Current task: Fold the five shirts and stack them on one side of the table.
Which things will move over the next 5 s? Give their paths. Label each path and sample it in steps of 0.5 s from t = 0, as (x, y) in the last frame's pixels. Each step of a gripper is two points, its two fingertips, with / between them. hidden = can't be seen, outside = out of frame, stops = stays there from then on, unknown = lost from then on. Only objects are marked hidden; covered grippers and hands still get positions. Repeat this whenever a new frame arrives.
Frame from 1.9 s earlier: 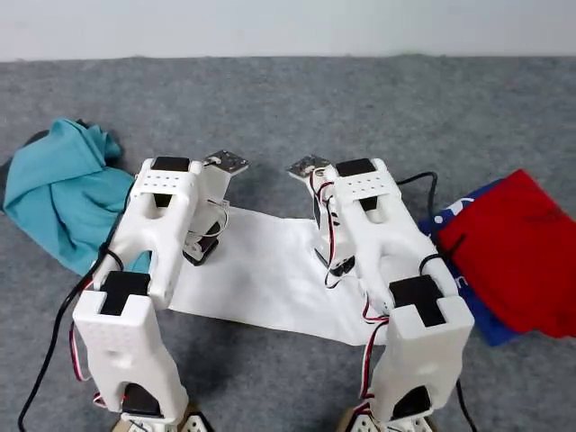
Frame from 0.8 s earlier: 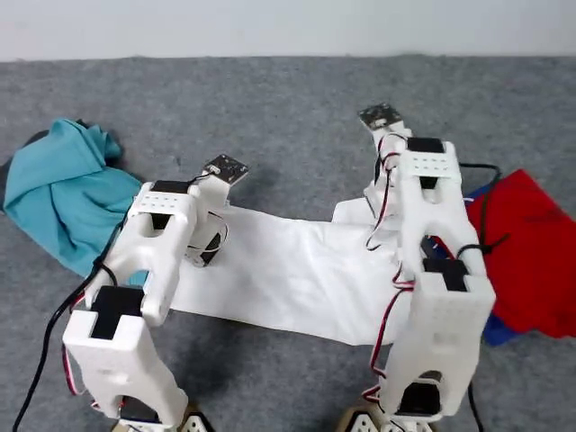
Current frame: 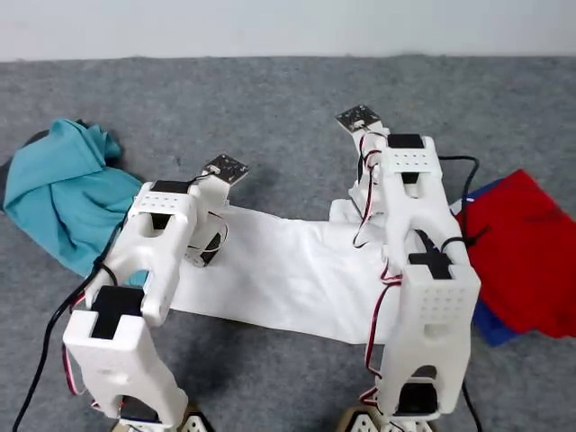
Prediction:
white shirt: (294, 270) (293, 272) (291, 274) (291, 274) (291, 274) (291, 274) (289, 274) (284, 272) stops
left gripper: (203, 266)/(197, 263) (203, 266)/(197, 263) (203, 266)/(197, 263) (203, 266)/(197, 263) (203, 266)/(197, 263) (203, 266)/(197, 263) (203, 266)/(197, 263) (199, 259)/(191, 257) (199, 265)/(155, 257) (190, 267)/(146, 259) (189, 265)/(161, 260)
right gripper: (364, 216)/(383, 216) (358, 247)/(367, 245) (364, 288)/(371, 286) (364, 252)/(378, 250) (376, 225)/(394, 225) (340, 257)/(353, 252) (328, 268)/(340, 265) (356, 241)/(374, 238) (375, 243)/(396, 241) stops

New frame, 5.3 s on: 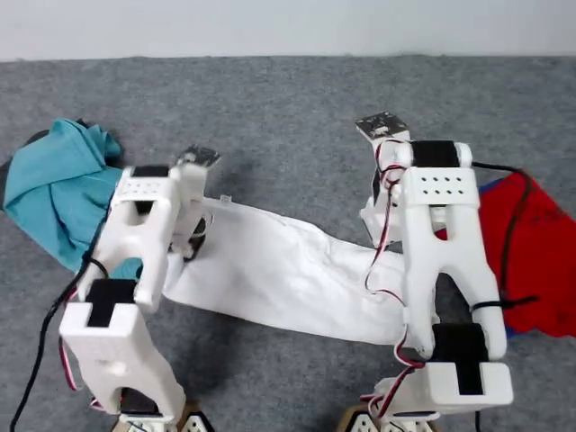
white shirt: (290, 274) (326, 282) (355, 278) (366, 282) (366, 288) (364, 294) (362, 298) (358, 300) (386, 265) (459, 226) (502, 248)
left gripper: (191, 260)/(183, 257) (291, 268)/(284, 265) (383, 289)/(378, 285) (419, 307)/(413, 301) (398, 278)/(391, 272) (366, 237)/(358, 231) (347, 212)/(338, 206) (347, 212)/(338, 206) (344, 221)/(337, 203) (341, 233)/(335, 198) (344, 225)/(333, 194)
right gripper: (378, 246)/(399, 244) (440, 243)/(459, 246) (514, 263)/(531, 273) (541, 284)/(556, 297) (502, 293)/(522, 304) (448, 298)/(477, 306) (410, 305)/(441, 310) (398, 305)/(417, 307) (423, 268)/(431, 269) (501, 242)/(509, 246) (557, 280)/(564, 288)

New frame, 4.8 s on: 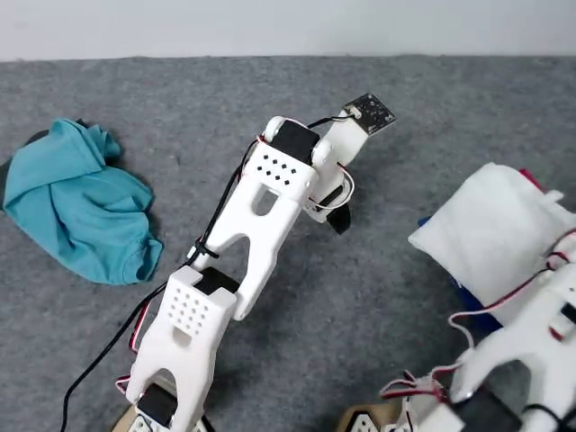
white shirt: (500, 245) (507, 254) stops
left gripper: (341, 234)/(335, 198) (347, 212)/(331, 187) (252, 238)/(232, 223) (156, 263)/(132, 258) (112, 273)/(91, 273) (114, 275)/(93, 277) (114, 275)/(93, 277) (115, 276)/(93, 278) (115, 277)/(94, 279) (117, 279)/(96, 281) (74, 248)/(47, 258)
right gripper: (551, 268)/(557, 274) (565, 297)/(574, 311) (500, 300)/(516, 311) (434, 304)/(457, 311) (411, 312)/(435, 317) (400, 331)/(423, 334) (400, 331)/(422, 334) (400, 331)/(422, 334) (397, 332)/(420, 334) (391, 334)/(414, 335) (388, 335)/(410, 335)

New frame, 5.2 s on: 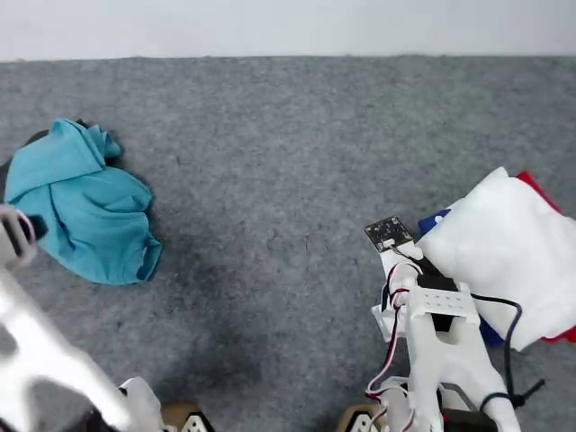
teal shirt: (83, 205) (83, 205) (89, 198) (98, 189) (140, 193) (204, 206) (236, 214) (219, 213) (209, 211) stops
left gripper: (45, 227)/(13, 241) (62, 182)/(29, 195) (78, 147)/(54, 155) (93, 114)/(81, 118) (141, 117)/(134, 118) (212, 144)/(204, 143) (229, 154)/(221, 153) (168, 159)/(161, 160) (135, 181)/(128, 183) stops
right gripper: (388, 335)/(410, 335) (388, 335)/(410, 335) (388, 335)/(410, 335) (388, 335)/(410, 335) (388, 335)/(410, 335) (388, 335)/(410, 335) (382, 314)/(405, 314) (339, 264)/(365, 259) (278, 221)/(304, 210) (260, 195)/(280, 185) (264, 178)/(271, 175)

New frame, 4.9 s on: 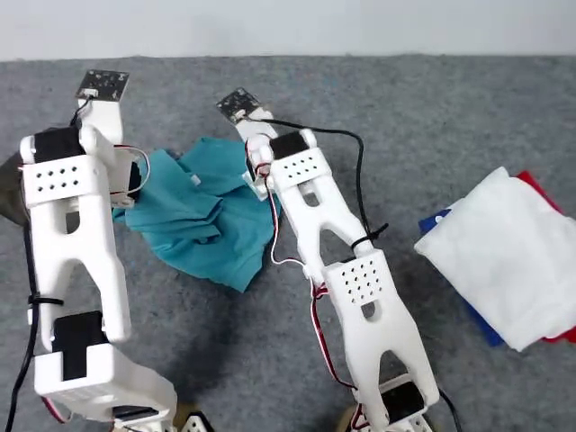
teal shirt: (207, 210) (229, 209) (258, 209) (279, 227) (263, 230) (267, 230) (271, 230) (274, 229) (274, 229) (276, 224) (281, 196)
left gripper: (135, 182)/(128, 184) (135, 182)/(128, 184) (169, 200)/(161, 200) (214, 225)/(206, 223) (170, 184)/(131, 187) (204, 224)/(169, 220) (239, 264)/(208, 254) (258, 287)/(232, 273) (255, 279)/(237, 269) (246, 244)/(239, 241) (212, 152)/(205, 151)
right gripper: (258, 185)/(265, 181) (284, 153)/(292, 150) (331, 152)/(338, 150) (360, 175)/(367, 173) (361, 189)/(368, 187) (369, 189)/(376, 188) (377, 189)/(384, 188) (382, 189)/(389, 188) (380, 190)/(387, 189) (375, 191)/(382, 190) (378, 159)/(385, 158)

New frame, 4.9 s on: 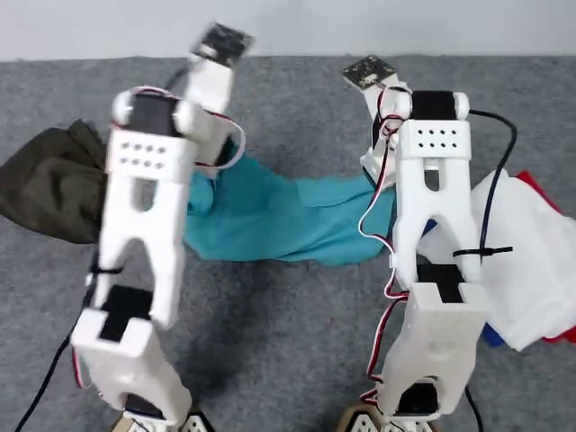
teal shirt: (279, 212) (290, 129) (277, 85) (281, 43) (284, 124) (302, 140) (288, 218) (293, 250) (293, 250) (286, 241) (279, 232)
left gripper: (225, 160)/(218, 159) (162, 117)/(155, 117) (147, 47)/(140, 47) (144, 4)/(137, 4) (166, 88)/(158, 88) (155, 121)/(148, 121) (137, 241)/(130, 241) (155, 250)/(148, 248) (183, 245)/(176, 245) (177, 226)/(169, 225) (172, 207)/(162, 206)
right gripper: (373, 185)/(380, 184) (400, 56)/(407, 54) (400, 5)/(407, 4) (419, 2)/(427, 0) (403, 72)/(410, 70) (439, 115)/(448, 112) (421, 257)/(430, 254) (400, 268)/(409, 265) (385, 214)/(392, 212) (379, 190)/(388, 188) (374, 167)/(384, 165)

